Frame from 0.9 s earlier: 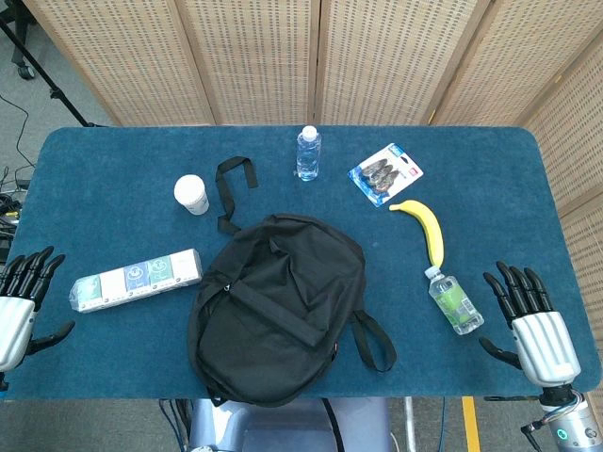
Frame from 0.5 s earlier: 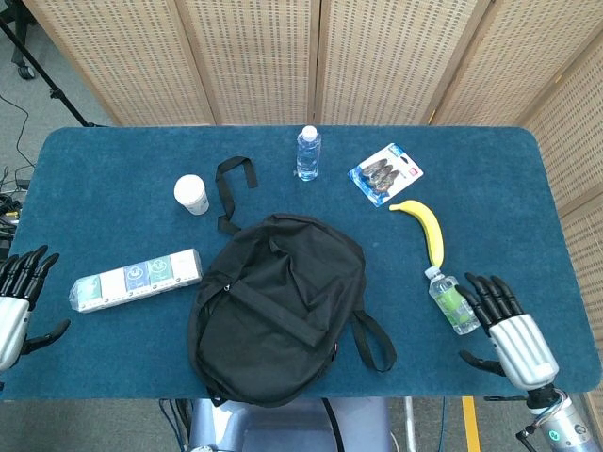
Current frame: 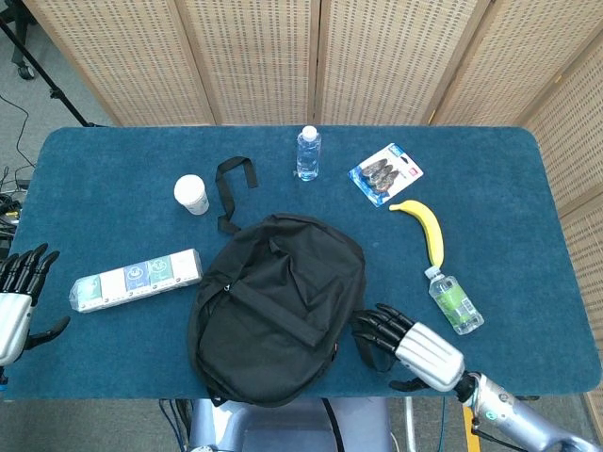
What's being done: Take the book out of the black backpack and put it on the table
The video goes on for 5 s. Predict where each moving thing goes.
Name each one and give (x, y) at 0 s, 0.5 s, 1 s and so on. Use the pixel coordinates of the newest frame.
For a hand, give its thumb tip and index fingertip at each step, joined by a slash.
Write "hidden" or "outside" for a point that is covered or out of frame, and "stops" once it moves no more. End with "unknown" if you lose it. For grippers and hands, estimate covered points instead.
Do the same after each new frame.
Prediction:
white and yellow book: hidden hidden hidden (281, 331) (281, 330) (281, 323) (282, 318) (282, 317) (282, 316) (282, 315) (283, 311)
left robot hand: (69, 317)/(58, 252) (65, 315)/(54, 250) (64, 315)/(52, 250) (66, 316)/(55, 251) (86, 326)/(84, 262) (143, 349)/(162, 294) (184, 361)/(210, 319) (212, 370)/(246, 330) (242, 369)/(281, 335) (268, 355)/(301, 324) (286, 342)/(314, 313)
right robot hand: (390, 384)/(352, 332) (350, 396)/(308, 360) (324, 383)/(298, 352) (315, 357)/(304, 339) (311, 336)/(303, 314) (305, 314)/(301, 290) (302, 303)/(300, 277) (299, 299)/(298, 274) (302, 296)/(301, 273) (302, 295)/(301, 272) (306, 292)/(305, 269)

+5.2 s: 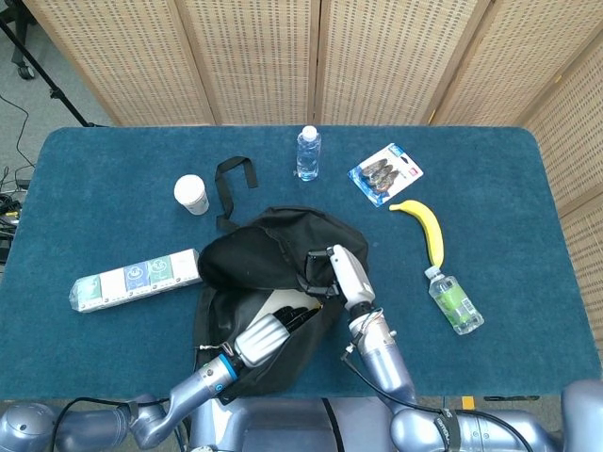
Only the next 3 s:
black backpack: (276, 297) (280, 296) (289, 297) stops
white and yellow book: (285, 308) (290, 303) (278, 303) (238, 277) (151, 231) (132, 254) (133, 263)
left robot hand: (292, 337)/(318, 310) (292, 335)/(306, 321) (259, 330)/(277, 316) (209, 295)/(225, 282) (124, 246)/(138, 233) (113, 284)/(131, 256) (110, 306)/(110, 240)
right robot hand: (308, 290)/(307, 266) (328, 283)/(326, 261) (354, 278)/(354, 255) (366, 284)/(366, 263) (364, 304)/(362, 283) (367, 342)/(355, 312) (416, 350)/(378, 308)

